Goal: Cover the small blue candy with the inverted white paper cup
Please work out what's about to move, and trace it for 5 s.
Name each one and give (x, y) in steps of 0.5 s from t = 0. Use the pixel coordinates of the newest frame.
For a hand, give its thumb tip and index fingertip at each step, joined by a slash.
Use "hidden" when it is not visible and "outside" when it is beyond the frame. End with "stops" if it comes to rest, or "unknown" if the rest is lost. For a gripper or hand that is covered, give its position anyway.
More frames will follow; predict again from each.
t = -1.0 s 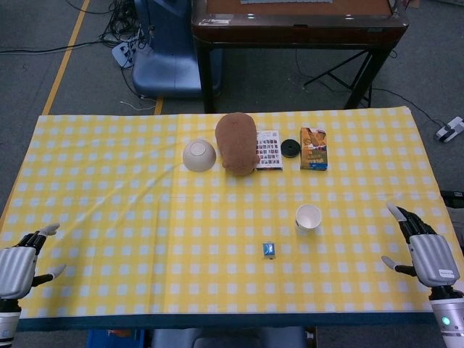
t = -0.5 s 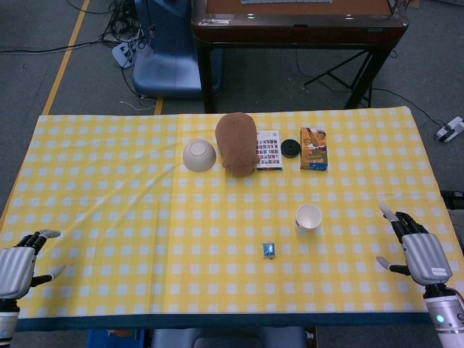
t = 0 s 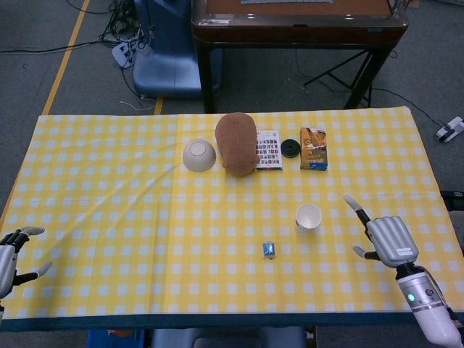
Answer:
white paper cup: (307, 219) (307, 219) (307, 219) (307, 219) (304, 220) (296, 218) (300, 215) (307, 206) (304, 202) stops
left robot hand: (51, 263)/(44, 230) (46, 262)/(37, 230) (43, 262)/(33, 230) (41, 262)/(32, 231) (43, 263)/(33, 231) (46, 264)/(38, 232) (46, 264)/(38, 232) (45, 264)/(36, 232) stops
right robot hand: (354, 247)/(344, 196) (334, 237)/(317, 193) (318, 233)/(300, 196) (312, 231)/(296, 202) (307, 230)/(302, 210) (299, 225)/(298, 204) (305, 222)/(302, 190) (309, 226)/(308, 183) (311, 224)/(300, 189) (309, 216)/(295, 190) (307, 215)/(297, 192)

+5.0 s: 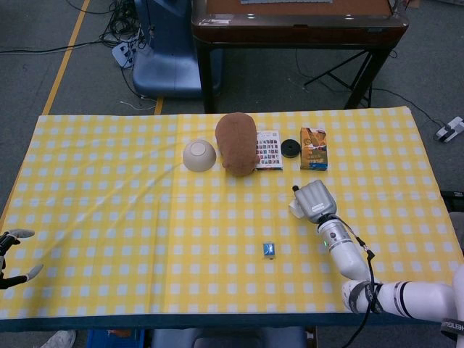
white paper cup: (304, 203) (304, 204) (301, 204) (294, 209) (277, 219) (268, 235) (268, 247) stops
right robot hand: (307, 215)/(297, 192) (304, 216)/(294, 194) (302, 217)/(291, 196) (295, 222)/(285, 201) (280, 232)/(272, 209) (273, 245)/(267, 222) (276, 255)/(269, 234) (276, 255)/(269, 234) (276, 259)/(269, 238) (278, 261)/(266, 228) (294, 261)/(282, 220)

